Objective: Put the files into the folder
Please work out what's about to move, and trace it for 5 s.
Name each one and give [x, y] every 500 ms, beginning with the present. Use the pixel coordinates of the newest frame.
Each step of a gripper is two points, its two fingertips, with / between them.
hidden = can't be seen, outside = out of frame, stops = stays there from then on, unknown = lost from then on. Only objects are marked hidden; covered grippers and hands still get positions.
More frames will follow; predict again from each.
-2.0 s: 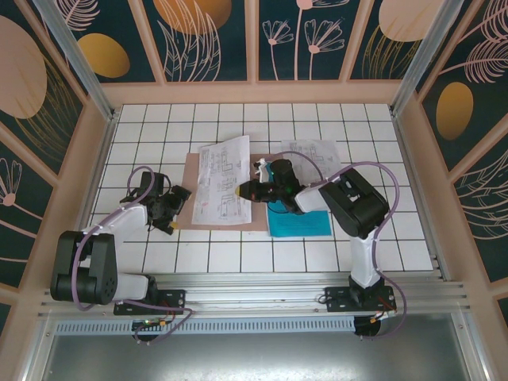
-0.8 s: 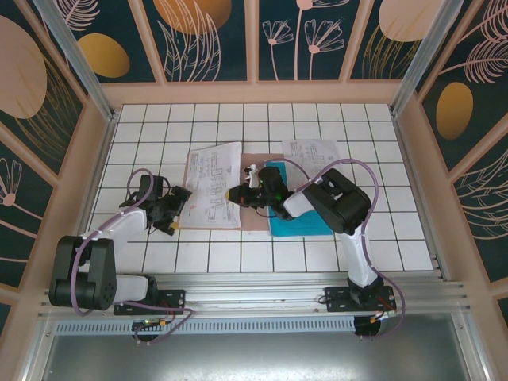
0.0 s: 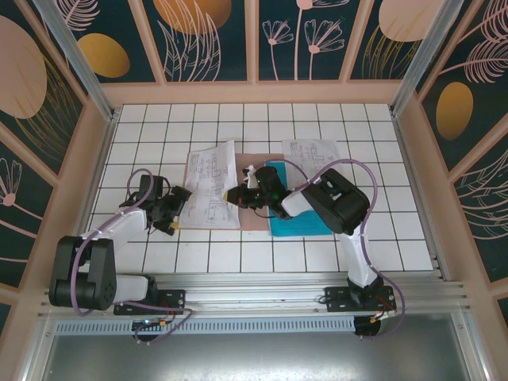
robot's left gripper: [178, 222]/[189, 198] [175, 214]/[188, 190] [200, 211]/[216, 191] [213, 221]/[228, 202] [214, 221]/[228, 202] [213, 222]/[228, 204] [211, 224]/[227, 205] stops
robot's right gripper: [225, 197]/[225, 197] [233, 180]/[247, 189] [254, 178]/[267, 190] [253, 185]/[266, 198] [249, 184]/[261, 196] [247, 186]/[260, 197] [247, 188]/[261, 198] [249, 190]/[263, 200] [251, 182]/[265, 192] [259, 165]/[276, 178] [248, 189]/[263, 201]

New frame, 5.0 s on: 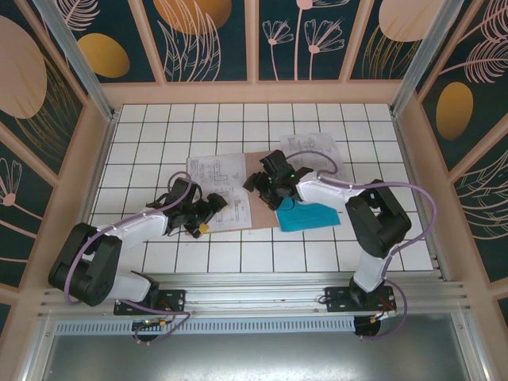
white printed sheet with red mark: [315, 166] [315, 167] [316, 171] [316, 173] [316, 173] [317, 176] [318, 185] [309, 194] [302, 198] stops
robot's left gripper: [208, 226]/[224, 207] [207, 226]/[223, 207] [202, 223]/[218, 204] [212, 210]/[226, 193] [262, 229]/[271, 221] [270, 235]/[277, 229] [273, 232]/[281, 224] stops
robot's right gripper: [248, 189]/[263, 201] [242, 162]/[254, 175] [237, 148]/[249, 159] [296, 145]/[304, 159] [333, 161]/[339, 176] [330, 174]/[337, 189] [332, 185]/[340, 200] [324, 197]/[332, 212] [317, 199]/[324, 214] [316, 190]/[323, 206] [298, 196]/[306, 211]

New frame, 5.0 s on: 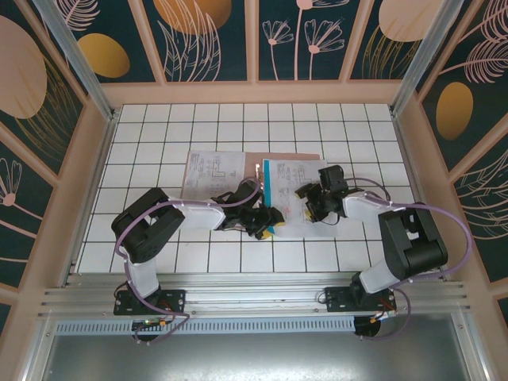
white printed sheet with red mark: [302, 198] [297, 195] [298, 196] [296, 195] [293, 194] [291, 193] [291, 193] [291, 192] stops
robot's left gripper: [274, 232]/[283, 224] [274, 232]/[282, 224] [274, 231]/[278, 227] [275, 229]/[275, 229] [274, 225]/[274, 225] [270, 227]/[274, 224] [269, 227]/[274, 222] [267, 227]/[271, 223] [270, 224]/[270, 223] [269, 217]/[270, 217] [270, 217]/[270, 217]
robot's right gripper: [298, 196]/[306, 212] [292, 193]/[300, 208] [291, 194]/[298, 209] [290, 179]/[300, 195] [292, 178]/[302, 193] [286, 183]/[296, 197] [283, 186]/[294, 199] [282, 186]/[292, 200] [281, 178]/[294, 192] [289, 166]/[300, 180] [291, 166]/[303, 180]

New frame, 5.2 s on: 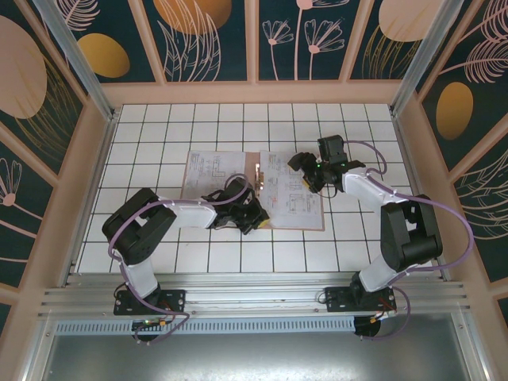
pink clip folder: [252, 189] [252, 189] [252, 189] [252, 189] [252, 189] [252, 189] [256, 187] [261, 186] [265, 184] stops
white printed sheet: [214, 188] [214, 188] [214, 188] [214, 188] [214, 188] [214, 188] [218, 190] [223, 192] [228, 194] [232, 195] [233, 195]
white printed sheet with red mark: [291, 190] [291, 190] [291, 190] [291, 190] [291, 190] [291, 190] [293, 186] [297, 180] [301, 174] [303, 171] [304, 171]
robot's left gripper: [268, 220]/[268, 220] [267, 220]/[268, 220] [261, 221]/[270, 212] [235, 200]/[241, 194] [209, 212]/[214, 207] [209, 216]/[213, 211] [209, 216]/[213, 211] [211, 216]/[215, 211] [232, 222]/[237, 217] [240, 222]/[245, 218] [242, 223]/[247, 219]
robot's right gripper: [291, 166]/[303, 181] [291, 168]/[303, 182] [291, 168]/[303, 182] [266, 155]/[279, 166] [250, 152]/[263, 160] [240, 156]/[254, 164] [241, 164]/[255, 172] [269, 162]/[282, 173] [291, 170]/[300, 184] [277, 175]/[283, 184] [272, 176]/[275, 181]

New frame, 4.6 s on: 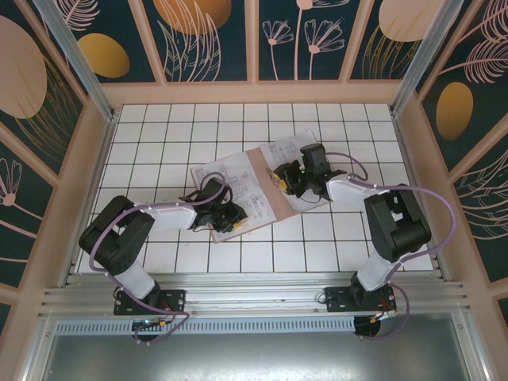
robot's right gripper: [275, 175]/[280, 183] [273, 176]/[275, 181] [274, 177]/[275, 179] [275, 178]/[276, 179] [278, 186]/[279, 186] [280, 188]/[281, 188] [281, 190]/[281, 190] [282, 191]/[282, 192] stops

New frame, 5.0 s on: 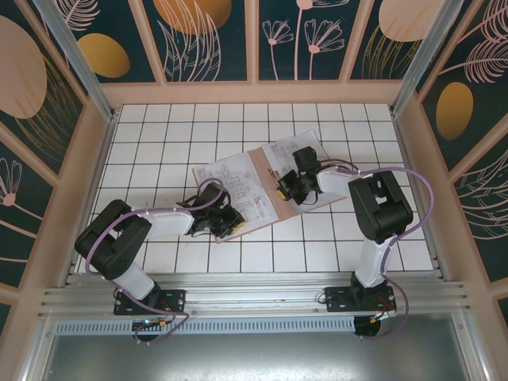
pink clip folder: [271, 183] [272, 183] [271, 183] [267, 183] [264, 182] [264, 182] [264, 182] [264, 182] [264, 181] [263, 180] [257, 178]
white printed sheet: [235, 195] [236, 194] [233, 193] [230, 187] [227, 181] [227, 181] [226, 180] [226, 180] [227, 180] [226, 177] [220, 173]
white printed sheet with red mark: [306, 171] [308, 172] [307, 174] [306, 179] [304, 183] [303, 183] [303, 183] [302, 183] [303, 183] [301, 183] [294, 181]
robot's left gripper: [240, 225]/[242, 223] [239, 225]/[242, 222] [236, 224]/[239, 221] [220, 213]/[223, 210] [217, 205]/[229, 196] [199, 201]/[212, 189] [183, 202]/[198, 188] [189, 210]/[203, 199] [191, 209]/[203, 200] [198, 197]/[205, 192] [203, 196]/[203, 196]
robot's right gripper: [280, 194]/[280, 194] [276, 178]/[283, 187] [277, 162]/[286, 175] [270, 190]/[279, 201] [259, 195]/[268, 205] [259, 199]/[268, 209] stops

